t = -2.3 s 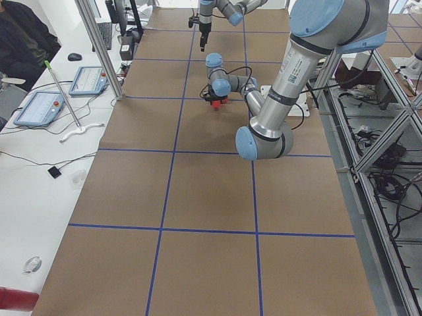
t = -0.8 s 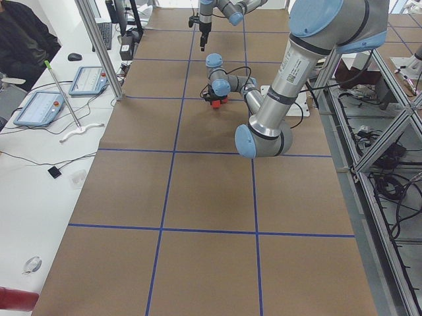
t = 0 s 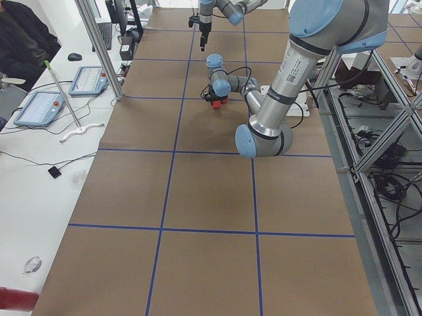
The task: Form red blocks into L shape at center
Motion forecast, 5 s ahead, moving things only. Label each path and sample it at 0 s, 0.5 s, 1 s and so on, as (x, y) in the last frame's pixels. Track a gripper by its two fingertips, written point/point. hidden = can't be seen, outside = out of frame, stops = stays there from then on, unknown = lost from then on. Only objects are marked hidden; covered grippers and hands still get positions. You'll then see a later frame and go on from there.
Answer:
robot's left gripper: (221, 103)/(212, 104) (221, 103)/(212, 104) (221, 103)/(212, 104) (221, 103)/(212, 104) (221, 103)/(212, 105) (221, 104)/(212, 105) (221, 103)/(212, 104) (223, 100)/(209, 102) (225, 98)/(210, 100) (234, 118)/(218, 114) (223, 148)/(212, 136)
robot's right gripper: (203, 52)/(205, 45) (203, 52)/(205, 45) (203, 52)/(205, 45) (203, 52)/(205, 45) (203, 52)/(205, 45) (203, 52)/(205, 45) (203, 52)/(205, 45) (203, 52)/(205, 45) (202, 52)/(205, 45) (200, 46)/(203, 39) (198, 29)/(200, 24)

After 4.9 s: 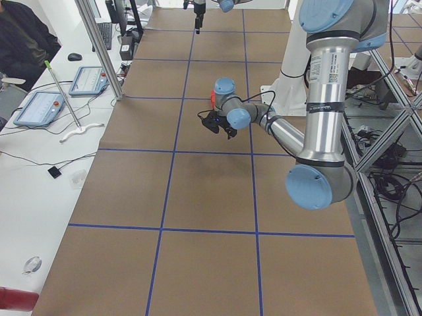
robot's left gripper: (227, 142)/(214, 132) (210, 180)/(205, 162) (201, 215)/(201, 193) (200, 221)/(202, 199) (198, 223)/(200, 200) (201, 214)/(201, 191) (203, 217)/(204, 193) (205, 216)/(206, 192) (206, 215)/(207, 191) (207, 216)/(208, 193) (202, 217)/(203, 194)
robot's right gripper: (198, 33)/(200, 27) (200, 20)/(201, 15) (200, 10)/(200, 5) (199, 9)/(198, 4) (200, 9)/(199, 4) (202, 4)/outside (203, 4)/outside (204, 4)/outside (204, 4)/outside stops

